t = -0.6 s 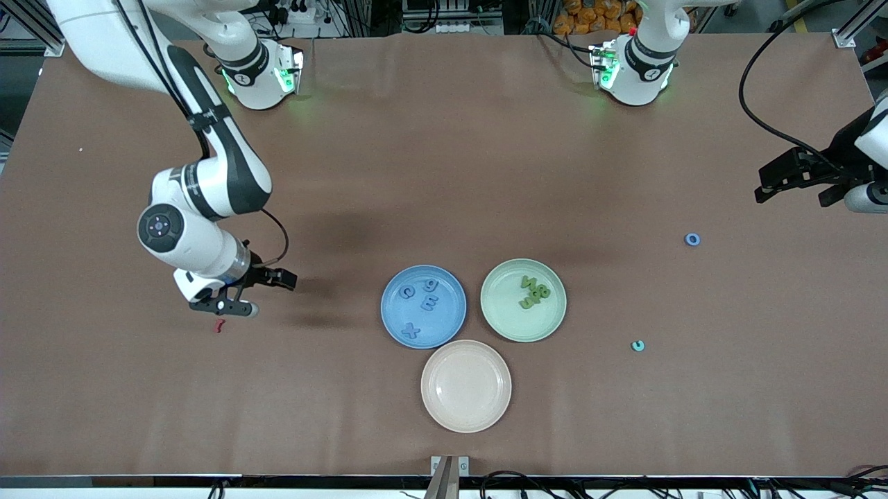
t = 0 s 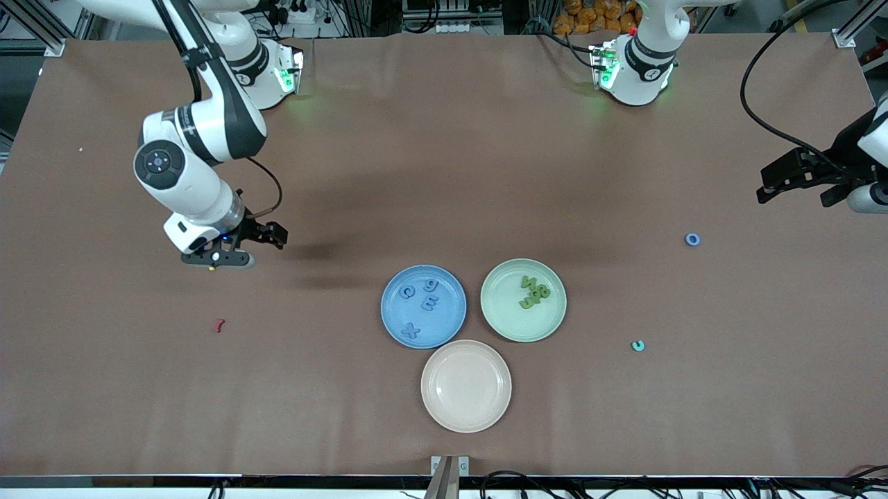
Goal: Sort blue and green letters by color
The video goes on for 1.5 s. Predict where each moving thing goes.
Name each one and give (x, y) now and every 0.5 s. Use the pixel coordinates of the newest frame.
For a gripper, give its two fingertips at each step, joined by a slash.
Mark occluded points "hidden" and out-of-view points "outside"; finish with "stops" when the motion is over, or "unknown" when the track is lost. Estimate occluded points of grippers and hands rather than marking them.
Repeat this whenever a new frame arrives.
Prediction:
robot's right gripper: (240, 244)/(280, 245) (215, 227)/(259, 229) (160, 214)/(213, 212) (57, 198)/(116, 192)

